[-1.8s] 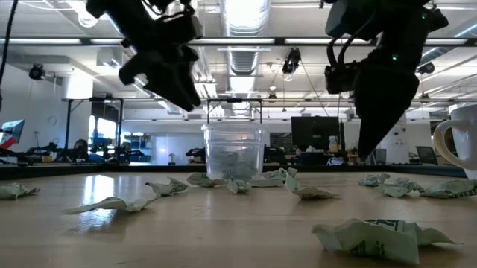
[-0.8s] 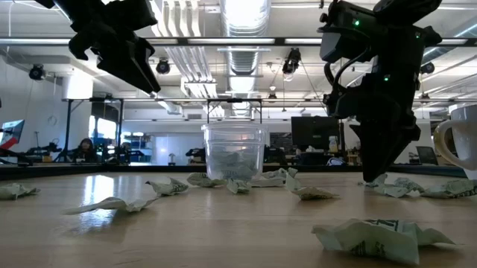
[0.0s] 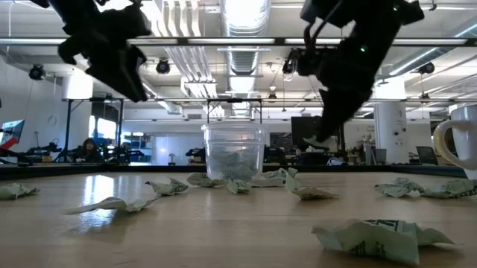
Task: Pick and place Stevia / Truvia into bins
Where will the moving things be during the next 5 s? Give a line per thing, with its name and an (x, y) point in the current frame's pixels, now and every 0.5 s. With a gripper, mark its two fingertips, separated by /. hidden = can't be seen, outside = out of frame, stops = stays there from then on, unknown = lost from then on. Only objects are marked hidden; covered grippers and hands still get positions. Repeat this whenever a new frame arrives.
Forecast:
crumpled green sweetener packet: (317, 142) (280, 117) (251, 106) (242, 140) (238, 158) stops
robot's left gripper: (142, 99)/(136, 100) (97, 130)/(91, 130) (76, 140)/(71, 140) (73, 141)/(67, 142) (32, 144)/(24, 145) (12, 155)/(3, 157) outside outside (66, 167)/(53, 172) (52, 160)/(33, 163) (37, 175)/(16, 180)
robot's right gripper: (318, 139)/(318, 139) (264, 96)/(264, 96) (251, 105)/(251, 105) (245, 111)/(245, 111) (244, 101)/(243, 101) (245, 94)/(244, 94) stops

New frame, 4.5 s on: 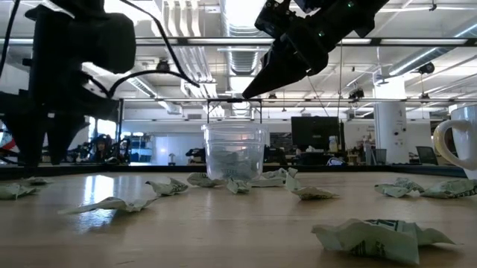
crumpled green sweetener packet: (34, 181) (34, 181) (45, 179) (43, 177) (99, 144) (172, 103) (213, 99) (230, 124) (227, 156) stops
robot's left gripper: (52, 160)/(33, 163) (37, 175)/(16, 180) (58, 174)/(39, 180) (52, 178)/(47, 179) (91, 149)/(91, 149) (192, 85)/(192, 85) (218, 91)/(218, 91) (232, 118)/(231, 119) (225, 100)/(219, 104) (174, 61)/(166, 55) (143, 47)/(129, 37)
robot's right gripper: (246, 95)/(245, 95) (246, 95)/(245, 95) (246, 95)/(245, 95) (246, 95)/(245, 95) (246, 95)/(245, 95) (271, 86)/(271, 87) (324, 114)/(325, 114) (330, 119)/(331, 119) (311, 122)/(311, 121) (300, 137)/(300, 136) (292, 164)/(292, 159)

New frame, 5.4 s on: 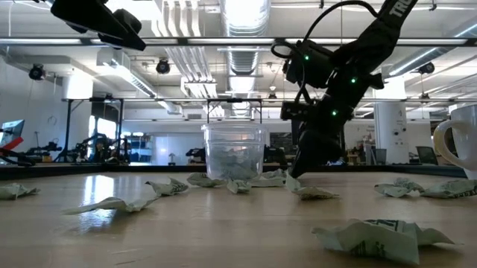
crumpled green sweetener packet: (287, 173) (287, 173) (290, 149) (271, 101) (248, 96) (233, 142) (232, 152) stops
robot's left gripper: (143, 47)/(129, 37) (143, 48)/(129, 38) (143, 49)/(128, 39) (142, 51)/(128, 41) (142, 52)/(127, 42) (140, 54)/(125, 45) (108, 89)/(89, 77) (55, 131)/(18, 123) (34, 183)/outside (49, 180)/(9, 182) (44, 197)/(2, 204)
robot's right gripper: (294, 175)/(294, 170) (293, 174)/(293, 173) (298, 148)/(298, 148) (275, 90)/(275, 90) (255, 96)/(255, 96) (241, 101)/(241, 101) (261, 99)/(260, 100) (270, 98)/(268, 99) stops

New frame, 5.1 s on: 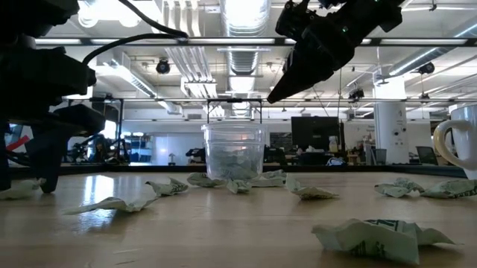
crumpled green sweetener packet: (20, 190) (25, 180) (126, 114) (186, 95) (221, 99) (230, 107) (241, 151) stops
robot's left gripper: (43, 196)/(5, 201) (30, 178)/(27, 178) (128, 117)/(126, 117) (190, 96)/(189, 96) (217, 104)/(216, 105) (225, 111)/(224, 113) (221, 100)/(216, 103) (184, 32)/(173, 27) outside stops
robot's right gripper: (271, 99)/(270, 100) (271, 100)/(270, 101) (272, 101)/(271, 102) (287, 115)/(286, 116) (292, 119)/(291, 119) (297, 125)/(296, 125) (292, 133)/(292, 133) (290, 154)/(290, 151) (284, 170)/(285, 165) (280, 176)/(281, 172) (282, 177)/(282, 175)

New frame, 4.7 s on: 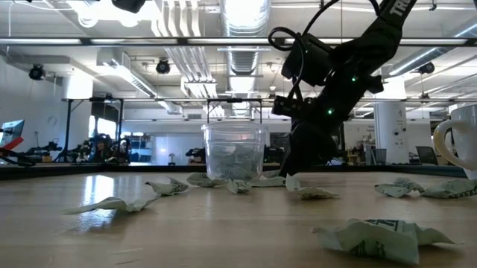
crumpled green sweetener packet: (274, 175) (274, 173) (274, 123) (256, 96) (237, 95) (233, 136) (233, 148) stops
robot's left gripper: outside outside outside outside outside outside (147, 66)/(128, 58) (177, 126)/(166, 128) (185, 159)/(182, 163) (188, 167)/(186, 170) (189, 168)/(186, 171)
robot's right gripper: (281, 178)/(281, 174) (283, 174)/(283, 174) (291, 130)/(291, 130) (260, 90)/(260, 90) (241, 101)/(241, 101) (244, 108)/(245, 108) (288, 92)/(288, 94) (301, 92)/(301, 93) (304, 98)/(304, 98) stops

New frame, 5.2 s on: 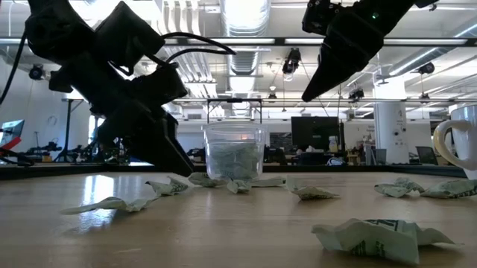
crumpled green sweetener packet: (206, 180) (207, 180) (211, 181) (209, 166) (197, 115) (211, 94) (228, 123) (235, 147) stops
crumpled green sweetener packet: (266, 182) (266, 182) (266, 182) (266, 182) (266, 182) (266, 182) (266, 182) (266, 182) (266, 182) (267, 179) (270, 167)
robot's left gripper: (189, 167)/(187, 170) (191, 167)/(189, 169) (198, 181)/(196, 183) (195, 182)/(195, 182) (175, 137)/(175, 137) (200, 90)/(200, 90) (217, 121)/(217, 121) (207, 96)/(205, 94) (164, 19)/(151, 3) outside outside
robot's right gripper: (305, 99)/(305, 100) (306, 103)/(306, 103) (307, 104)/(307, 105) (308, 105)/(308, 106) (311, 110)/(311, 110) (300, 124)/(298, 125) (295, 161)/(293, 160) (281, 155)/(279, 155) (280, 169)/(279, 166) (276, 180)/(275, 176) (278, 182)/(278, 181)

